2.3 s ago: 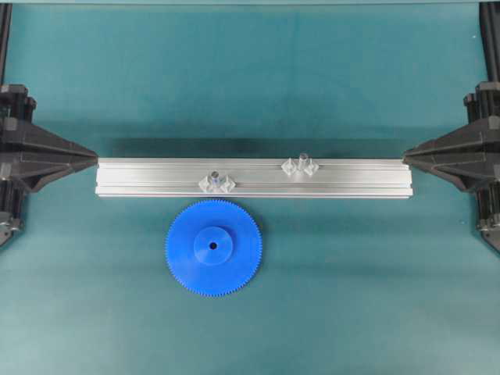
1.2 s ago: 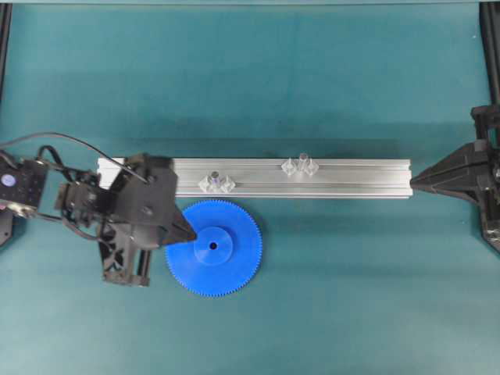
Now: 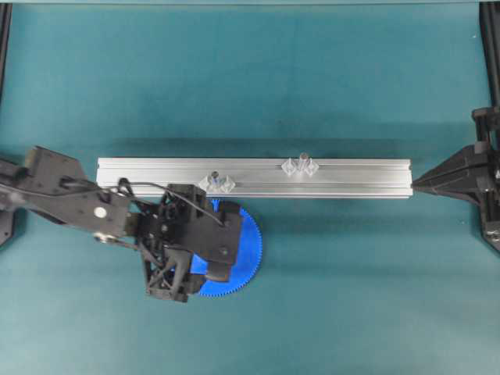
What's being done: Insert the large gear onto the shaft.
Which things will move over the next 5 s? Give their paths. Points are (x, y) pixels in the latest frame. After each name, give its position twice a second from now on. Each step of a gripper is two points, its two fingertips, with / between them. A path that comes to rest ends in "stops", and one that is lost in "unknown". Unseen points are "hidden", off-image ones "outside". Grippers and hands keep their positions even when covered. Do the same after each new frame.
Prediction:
large blue gear: (213, 248) (213, 248) (213, 248) (213, 248) (213, 248) (213, 248) (213, 248) (213, 248) (214, 248) (213, 247) (229, 232)
robot's left gripper: (218, 230)/(207, 282) (224, 230)/(212, 281) (222, 220)/(213, 271) (222, 223)/(213, 273) (221, 224)/(212, 273) (221, 224)/(214, 273) (221, 224)/(214, 273) (223, 224)/(217, 274) (218, 227)/(212, 269) (218, 227)/(212, 269) (235, 223)/(227, 267)

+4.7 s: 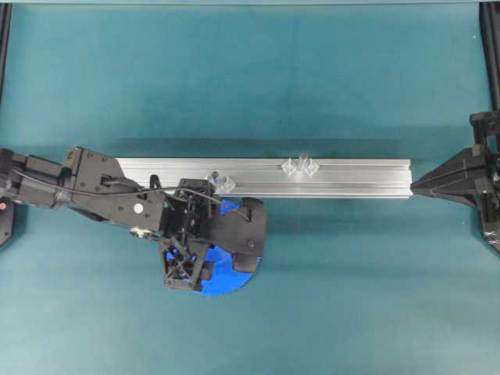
large blue gear: (212, 246) (242, 221) (271, 196) (296, 174) (310, 164) (311, 157) (311, 156) (309, 159) (306, 160) (306, 158) (305, 155)
robot's left gripper: (221, 226)/(214, 268) (241, 220)/(234, 265) (270, 170)/(262, 217) (305, 143)/(298, 188) (320, 139)/(312, 183) (312, 126)/(305, 169) (305, 128)/(298, 171) (299, 141)/(291, 184) (300, 151)/(292, 194) (303, 144)/(297, 188) (301, 125)/(297, 168)

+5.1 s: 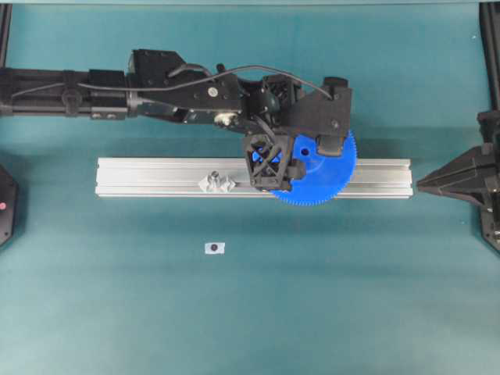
large blue gear: (305, 155) (305, 155) (305, 155) (306, 155) (305, 155) (303, 157) (302, 164) stops
robot's left gripper: (301, 125)/(297, 168) (303, 124)/(300, 167) (307, 123)/(303, 166) (307, 120)/(303, 169) (310, 120)/(306, 169) (311, 120)/(307, 169) (315, 117)/(311, 167) (298, 126)/(293, 176) (273, 122)/(269, 175) (239, 121)/(238, 175) (207, 130)/(205, 186)
robot's right gripper: (424, 182)/(424, 182) (425, 182)/(425, 182) (425, 182)/(425, 182) (425, 182)/(425, 181) (425, 182)/(425, 182) (425, 182)/(425, 181) (425, 182)/(425, 181) (427, 181)/(427, 180) (432, 181)/(432, 181) (434, 182)/(434, 181) (444, 180)/(444, 180)

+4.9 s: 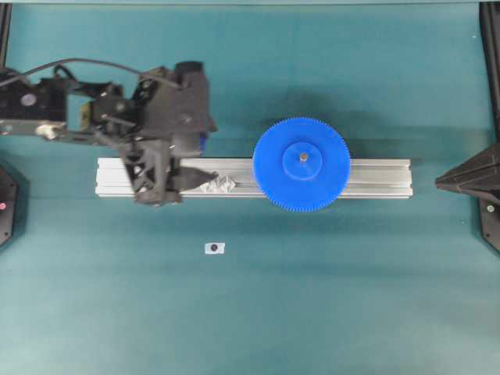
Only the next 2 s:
robot's left gripper: (216, 125)/(214, 180) (188, 128)/(186, 186) (161, 133)/(158, 192) (161, 147)/(155, 205) (156, 151)/(150, 206)

